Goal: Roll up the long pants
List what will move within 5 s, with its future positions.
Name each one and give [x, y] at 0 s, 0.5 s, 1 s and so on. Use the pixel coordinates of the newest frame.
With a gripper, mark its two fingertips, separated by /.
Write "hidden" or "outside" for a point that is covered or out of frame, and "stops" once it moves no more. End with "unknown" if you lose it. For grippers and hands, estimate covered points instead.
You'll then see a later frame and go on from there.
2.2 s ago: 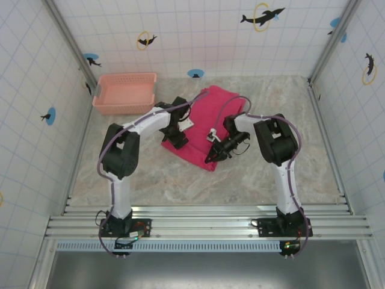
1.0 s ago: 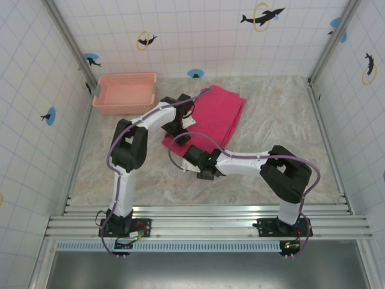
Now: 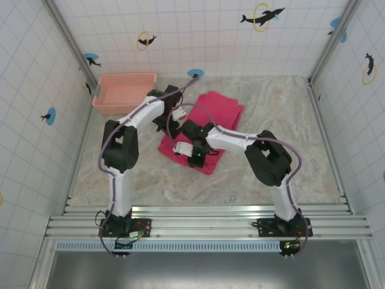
magenta long pants: [204, 131] [204, 137] [206, 137] [207, 136] [208, 135] [208, 135] [208, 134] [208, 139] [209, 147] [211, 143] [212, 142]
robot's left gripper: [161, 126]/[174, 138] [152, 108]/[168, 121] [164, 120]/[179, 133] [173, 134]/[186, 146] [173, 136]/[187, 148] [174, 136]/[187, 148] [174, 136]/[187, 148] [166, 133]/[181, 143] [158, 120]/[175, 130] [171, 126]/[187, 136] [168, 123]/[185, 133]
robot's right gripper: [192, 166]/[192, 164] [197, 156]/[198, 156] [203, 157]/[204, 157] [205, 157]/[206, 158] [215, 147]/[223, 144] [209, 180]/[214, 164] [206, 164]/[207, 155] [203, 167]/[204, 164] [207, 161]/[209, 160] stops

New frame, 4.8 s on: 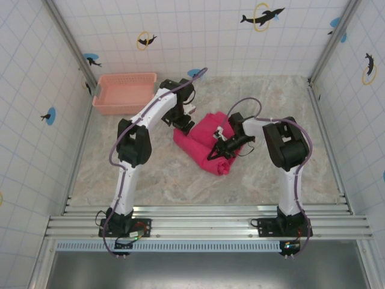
magenta long pants: [212, 142] [212, 141] [214, 141] [216, 139] [216, 139] [216, 137] [209, 140] [209, 151] [214, 149] [215, 149] [215, 146]
robot's left gripper: [170, 125]/[186, 135] [169, 130]/[186, 138] [178, 133]/[194, 141] [180, 133]/[196, 140] [180, 133]/[196, 141] [181, 132]/[196, 141] [174, 127]/[190, 134] [164, 116]/[181, 124] [178, 126]/[195, 135] [185, 136]/[201, 143] [186, 137]/[202, 144]
robot's right gripper: [209, 159]/[211, 161] [208, 157]/[211, 159] [209, 156]/[214, 159] [211, 160]/[222, 147] [211, 172]/[218, 155] [212, 161]/[216, 150] [207, 160]/[209, 156] [204, 161]/[206, 162] [210, 157]/[213, 159] [209, 156]/[215, 160] [208, 160]/[220, 146]

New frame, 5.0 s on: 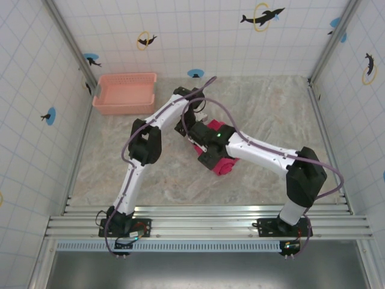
magenta long pants: [215, 146] [215, 146] [214, 145] [215, 144] [222, 141] [229, 137] [232, 136] [232, 136] [233, 136] [233, 137] [226, 130]
robot's left gripper: [186, 137]/[201, 144] [185, 138]/[201, 145] [183, 140]/[199, 147] [177, 124]/[194, 131] [169, 121]/[187, 129] [184, 125]/[203, 127] [205, 132]/[221, 127] [216, 126]/[229, 119] [220, 133]/[234, 128] [229, 136]/[232, 135] [226, 135]/[231, 134]
robot's right gripper: [209, 161]/[220, 146] [211, 171]/[220, 156] [213, 162]/[217, 155] [206, 159]/[210, 156] [213, 146]/[216, 147] [226, 143]/[228, 145] [227, 143]/[228, 145] [227, 142]/[228, 145] [227, 142]/[228, 145] [227, 142]/[228, 145] [238, 141]/[245, 145]

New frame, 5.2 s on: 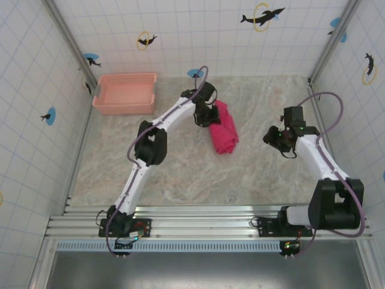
magenta long pants: [223, 127] [199, 87] [164, 61] [113, 55] [129, 96] [125, 101] stops
robot's left gripper: [214, 126]/[220, 124] [194, 87]/[198, 83] [158, 56]/[160, 51] [110, 58]/[112, 52] [125, 98]/[126, 93] [116, 106]/[123, 88] [111, 126]/[123, 111] [111, 148]/[130, 142] [133, 130]/[152, 135] stops
robot's right gripper: [263, 138]/[271, 143] [269, 160]/[278, 166] [269, 164]/[278, 170] [266, 165]/[274, 170] [267, 159]/[275, 165] [266, 159]/[275, 165] [260, 153]/[278, 161] [255, 137]/[276, 139] [259, 137]/[280, 135] [257, 131]/[278, 128] [259, 132]/[280, 129]

